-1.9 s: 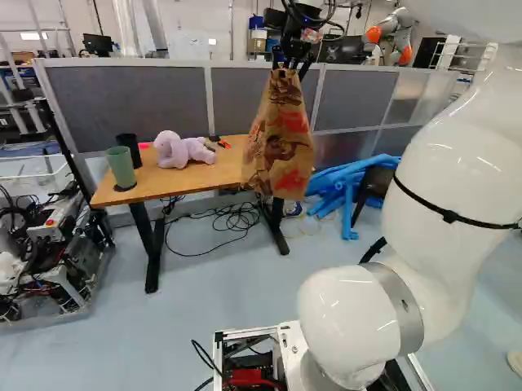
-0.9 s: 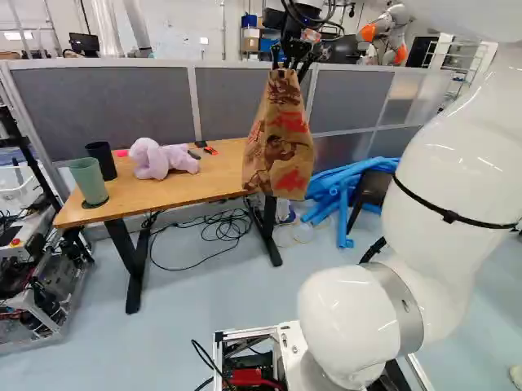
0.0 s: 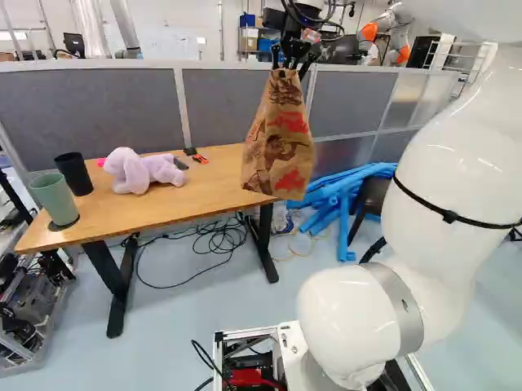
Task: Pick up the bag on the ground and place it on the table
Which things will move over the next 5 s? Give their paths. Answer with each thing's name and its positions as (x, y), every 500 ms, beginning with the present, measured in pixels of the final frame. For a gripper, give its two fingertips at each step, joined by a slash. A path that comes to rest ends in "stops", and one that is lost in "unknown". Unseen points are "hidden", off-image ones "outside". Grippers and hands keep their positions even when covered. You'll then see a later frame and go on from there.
brown paper bag: (279, 143) (280, 143) (280, 143) (281, 143) (280, 142) (280, 142) (278, 140) (277, 147) (273, 155) (268, 160) (262, 165)
robot's right gripper: (277, 111)/(279, 111) (277, 111)/(279, 111) (277, 111)/(279, 111) (277, 111)/(279, 111) (277, 111)/(279, 111) (277, 110)/(279, 111) (276, 109)/(278, 110) (275, 118)/(276, 118) (272, 127)/(273, 127) (268, 134)/(269, 134) (264, 139)/(266, 139)

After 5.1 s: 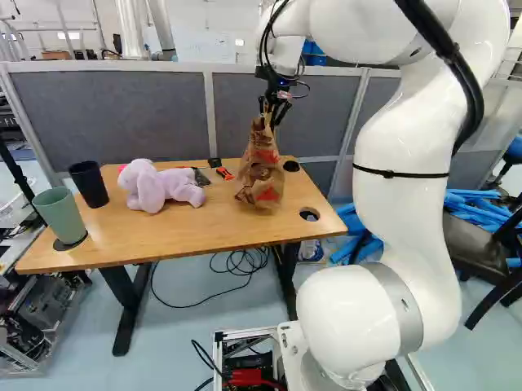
brown paper bag: (261, 166) (257, 164) (255, 164) (254, 163) (252, 162) (251, 161) (251, 160) (250, 159) (250, 159) (250, 157) (248, 152)
robot's right gripper: (264, 140)/(265, 140) (262, 144)/(263, 144) (261, 143)/(262, 143) (259, 143)/(264, 144) (248, 136)/(277, 143) (247, 134)/(279, 141) (247, 125)/(279, 133) (246, 116)/(279, 125) (247, 111)/(281, 120) stops

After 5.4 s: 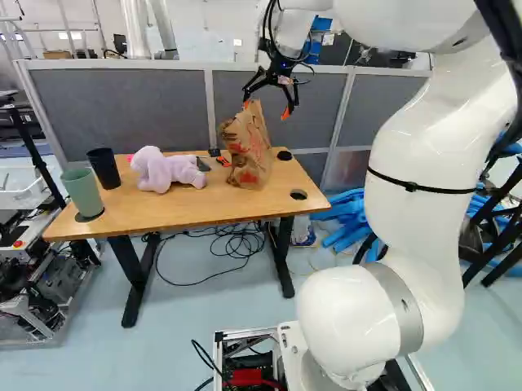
robot's right gripper: (247, 111)/(281, 120) (247, 111)/(281, 120) (247, 111)/(281, 120) (247, 111)/(281, 120) (248, 113)/(282, 122) (250, 118)/(283, 126) (254, 126)/(286, 133) (258, 135)/(290, 141) (263, 146)/(295, 150) (266, 157)/(299, 158) (268, 165)/(302, 165)

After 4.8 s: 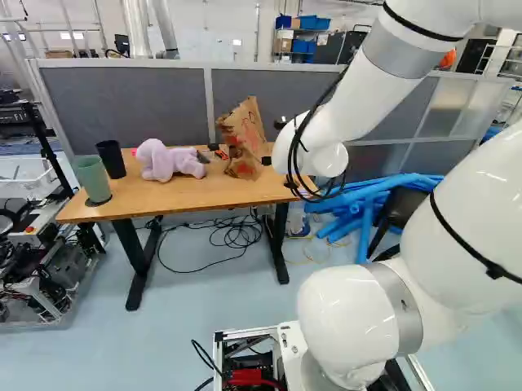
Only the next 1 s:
robot's right gripper: (267, 162)/(301, 163) (269, 169)/(303, 168) (270, 173)/(305, 172)

